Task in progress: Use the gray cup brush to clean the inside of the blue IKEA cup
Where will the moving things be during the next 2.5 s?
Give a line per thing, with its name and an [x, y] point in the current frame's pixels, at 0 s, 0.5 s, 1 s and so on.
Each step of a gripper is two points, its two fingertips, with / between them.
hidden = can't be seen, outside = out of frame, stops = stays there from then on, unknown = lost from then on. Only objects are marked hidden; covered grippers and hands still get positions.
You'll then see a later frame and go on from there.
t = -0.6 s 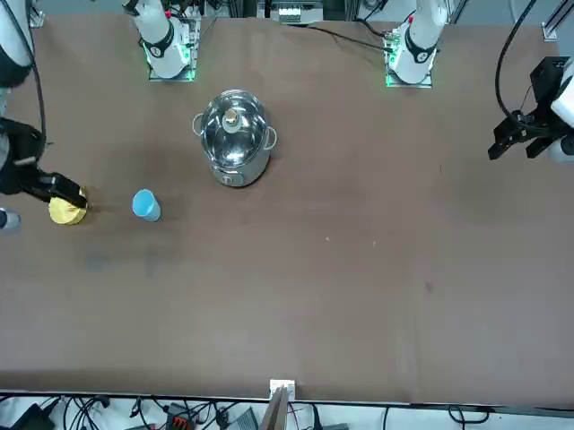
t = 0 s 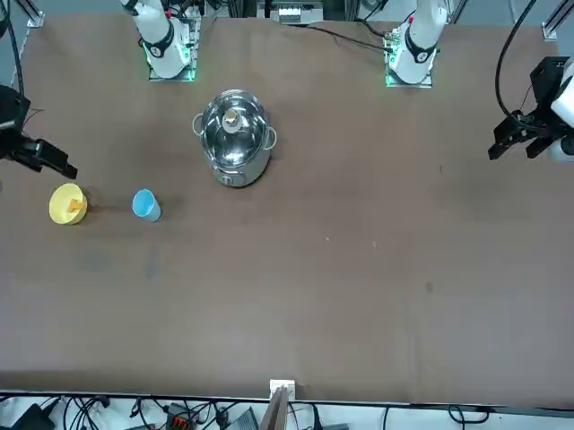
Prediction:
left gripper: [75, 176]/[40, 171] [74, 159]/[38, 151] [74, 137]/[39, 131] [74, 135]/[38, 130] stops

